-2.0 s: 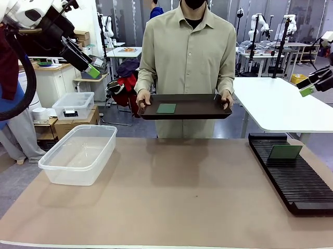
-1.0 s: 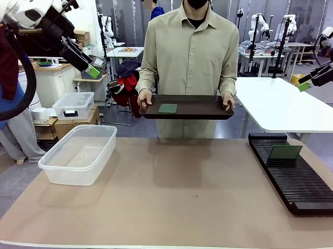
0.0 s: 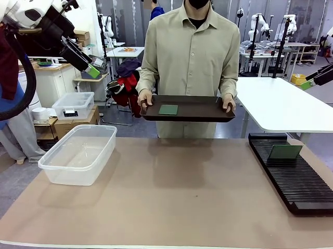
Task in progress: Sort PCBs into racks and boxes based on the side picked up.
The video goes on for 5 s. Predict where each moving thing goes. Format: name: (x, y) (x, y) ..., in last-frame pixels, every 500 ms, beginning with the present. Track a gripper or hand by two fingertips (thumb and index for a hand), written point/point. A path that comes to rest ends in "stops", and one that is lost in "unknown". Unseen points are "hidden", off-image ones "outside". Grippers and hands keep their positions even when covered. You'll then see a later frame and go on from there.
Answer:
green circuit board: (169, 109) (164, 111) (164, 106) (165, 93) (147, 72) (133, 76) (133, 76) (135, 79) (136, 81) stops
dark brown tray: (187, 108) (185, 109) (184, 106) (186, 106) (181, 105) (180, 104) (179, 106) (181, 106) (182, 106) (184, 107) (186, 107)
hand on the left: (151, 105)/(145, 107) (175, 103)/(155, 108) (172, 103)/(154, 105) (167, 91)/(157, 92) (147, 72)/(139, 76) (133, 74)/(126, 79) (135, 73)/(125, 78) (138, 75)/(129, 79) (142, 77)/(132, 79) (143, 78)/(133, 80) (144, 78)/(134, 80)
hand on the right: (225, 108)/(228, 112) (220, 107)/(223, 110) (220, 104)/(223, 107) (222, 104)/(225, 108) (217, 103)/(221, 107) (214, 101)/(218, 105) (215, 102)/(219, 106) (217, 104)/(220, 107) (219, 105)/(222, 109) (221, 106)/(224, 110) (222, 107)/(225, 110)
robot's left gripper: (97, 76)/(91, 63) (97, 76)/(91, 63) (97, 76)/(91, 63) (97, 76)/(91, 63) (97, 76)/(91, 63) (97, 76)/(91, 63) (97, 76)/(91, 63) (97, 76)/(91, 64) (99, 70)/(90, 72) (100, 71)/(90, 78) (102, 67)/(94, 78)

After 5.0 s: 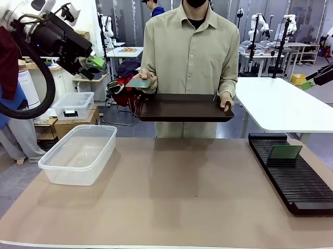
green circuit board: (138, 83) (138, 83) (138, 83) (137, 82) (136, 82) (135, 82) (134, 82) stops
robot's left gripper: (102, 67)/(94, 78) (109, 69)/(102, 90) (116, 74)/(109, 94) (116, 73)/(109, 93) (121, 73)/(115, 93) (127, 71)/(125, 92) (131, 74)/(129, 89) (133, 79)/(132, 89) (132, 83)/(132, 84) stops

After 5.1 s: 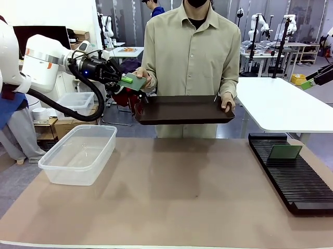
green circuit board: (132, 81) (132, 81) (132, 81) (132, 81) (128, 86) (115, 101) (99, 118) (90, 131) (92, 137) (93, 143) (92, 146)
dark brown tray: (185, 110) (182, 108) (180, 108) (176, 111) (180, 112) (183, 113) (185, 113) (187, 114) (189, 114) stops
hand on the left: (139, 76)/(133, 77) (139, 76)/(133, 77) (147, 66)/(133, 75) (139, 96)/(131, 105) (139, 103)/(135, 111) (142, 104)/(138, 111) (145, 105)/(141, 112) (148, 106)/(143, 112) stops
hand on the right: (223, 107)/(226, 112) (221, 107)/(224, 110) (217, 106)/(221, 109) (214, 108)/(217, 112) (217, 108)/(221, 114) (222, 107)/(224, 115) (226, 107)/(226, 116) (229, 106)/(228, 117) (230, 106)/(230, 116) stops
robot's left gripper: (133, 83)/(132, 83) (132, 83)/(132, 83) (132, 83)/(132, 83) (132, 83)/(132, 84) (131, 86)/(130, 86) (109, 100)/(109, 100) (91, 118)/(90, 118) (90, 134)/(89, 134) (94, 146)/(93, 146) stops

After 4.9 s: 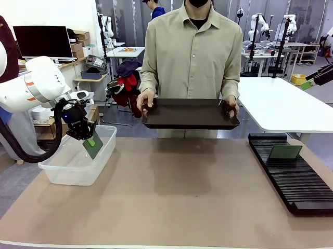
green circuit board: (93, 145) (92, 148) (92, 150) (91, 153) (92, 156) (92, 160) stops
robot's left gripper: (93, 146)/(92, 146) (92, 149)/(91, 149) (92, 152)/(91, 152) (93, 157)/(91, 158) (96, 155)/(86, 157) (96, 148)/(79, 151) (94, 144)/(76, 146) (95, 143)/(77, 145) (95, 143)/(77, 145) (94, 140)/(77, 141) (85, 111)/(73, 108)

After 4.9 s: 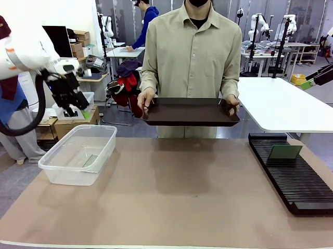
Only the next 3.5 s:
robot's left gripper: (87, 117)/(73, 116) (86, 84)/(81, 79) (89, 73)/(87, 69) (89, 74)/(87, 70) (92, 61)/(88, 56) (98, 56)/(91, 51) (100, 58)/(93, 52) (100, 58)/(94, 53)

